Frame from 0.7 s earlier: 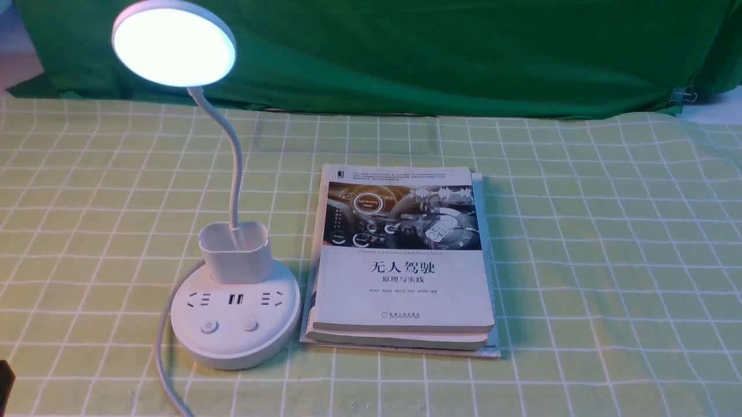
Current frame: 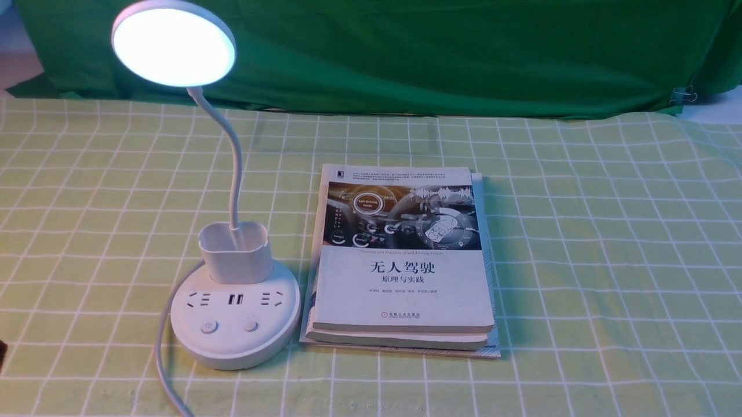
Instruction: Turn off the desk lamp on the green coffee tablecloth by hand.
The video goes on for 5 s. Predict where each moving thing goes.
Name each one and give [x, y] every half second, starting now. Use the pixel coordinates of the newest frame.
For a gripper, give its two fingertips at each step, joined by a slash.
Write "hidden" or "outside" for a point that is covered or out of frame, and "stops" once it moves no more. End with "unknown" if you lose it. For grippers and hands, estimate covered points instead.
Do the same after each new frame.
robot's left gripper: outside outside [176, 326]/[177, 326] [246, 328]/[247, 328] [256, 328]/[256, 328] [243, 311]/[243, 311] [223, 326]/[224, 326] [257, 327]/[257, 327] [258, 333]/[259, 333] [255, 321]/[256, 322] [257, 321]/[257, 321]

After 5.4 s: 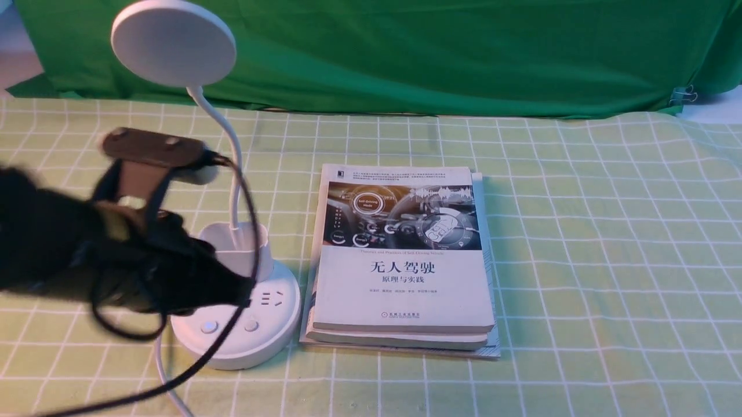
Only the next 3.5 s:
robot's left gripper: [223, 284]/[223, 284] [127, 296]/[128, 296] [116, 302]/[117, 302] outside outside outside stops

